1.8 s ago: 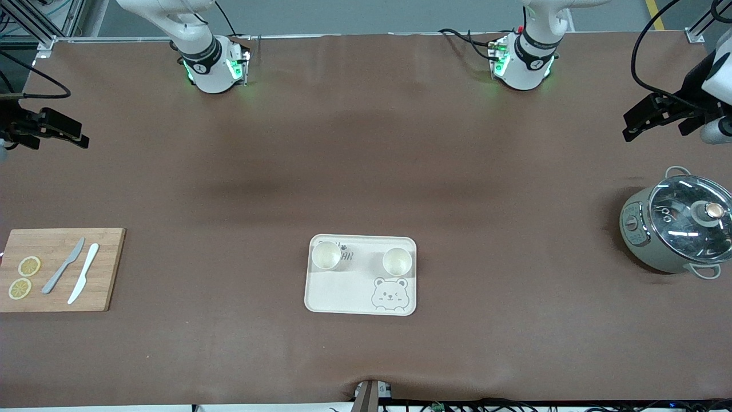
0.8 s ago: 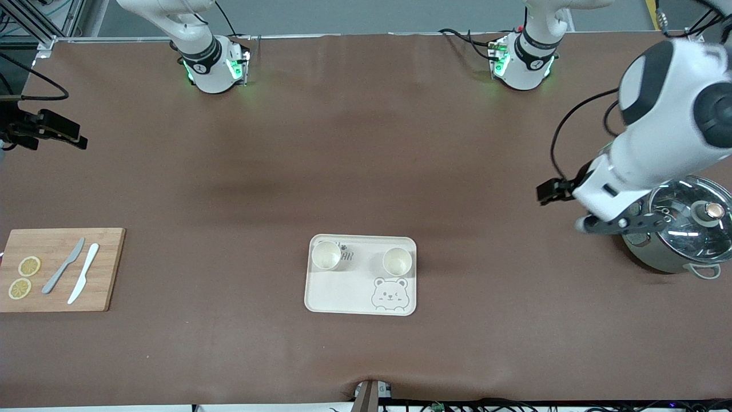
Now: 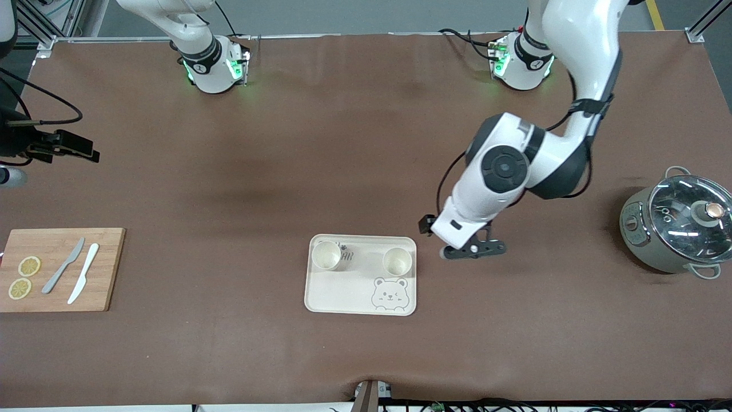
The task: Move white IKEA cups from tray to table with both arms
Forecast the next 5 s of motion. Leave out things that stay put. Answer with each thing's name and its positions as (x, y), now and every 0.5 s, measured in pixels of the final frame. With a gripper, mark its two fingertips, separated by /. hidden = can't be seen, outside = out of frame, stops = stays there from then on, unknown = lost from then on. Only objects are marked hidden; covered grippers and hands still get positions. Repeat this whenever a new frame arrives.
white cup: (327, 254) (327, 254) (327, 254) (327, 254) (327, 254) (327, 254) (327, 254) (327, 254) (327, 254) (277, 252) (218, 244)
white cup: (397, 261) (397, 261) (397, 261) (398, 259) (409, 263) (447, 268) (509, 257) (532, 244) (536, 238) stops
robot's left gripper: (429, 233)/(465, 229) (401, 249)/(432, 242) (397, 255)/(416, 251) (407, 255)/(408, 255) (410, 262)/(411, 262) (458, 268)/(459, 268) (522, 256)/(523, 255) (548, 239)/(549, 239) (547, 238)/(550, 238) (556, 248)/(581, 245) (594, 252)/(630, 246)
robot's right gripper: (54, 159)/(97, 158) (58, 167)/(101, 166) (90, 199)/(129, 197) (133, 226)/(169, 225) (191, 239)/(222, 243) (245, 243)/(274, 254) (284, 243)/(312, 256) (309, 242)/(328, 251) (320, 250)/(320, 250) (284, 249)/(285, 249) (200, 237)/(201, 237)

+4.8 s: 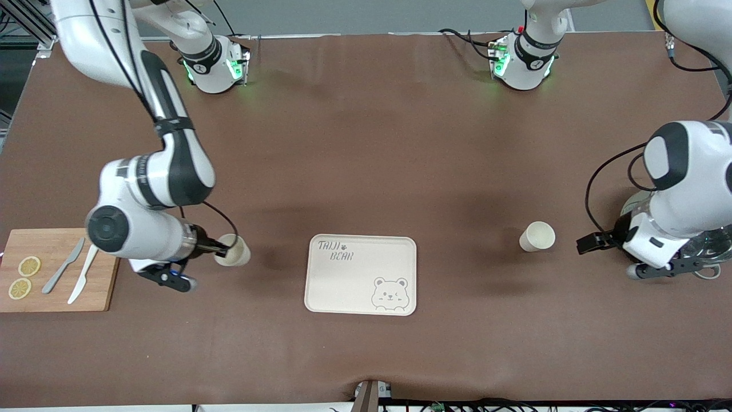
white cup: (232, 251) (187, 229) (175, 223) (169, 221) stops
robot's left gripper: (580, 251)/(616, 245) (628, 257)/(666, 248) (657, 234)/(698, 223) (681, 182)/(726, 170) (682, 146)/(730, 135) (653, 148)/(701, 139) (658, 147)/(708, 139) (640, 140)/(689, 133) (647, 119)/(695, 112) (635, 121)/(683, 115) (623, 121)/(671, 114)
robot's right gripper: (221, 246)/(222, 247) (174, 227)/(175, 227) (161, 221)/(161, 221) (152, 221)/(156, 221) (143, 218)/(168, 217) (93, 223)/(130, 219) (41, 205)/(86, 200) outside/(39, 121) (17, 130)/(71, 129) (6, 128)/(58, 129) (10, 127)/(61, 128)

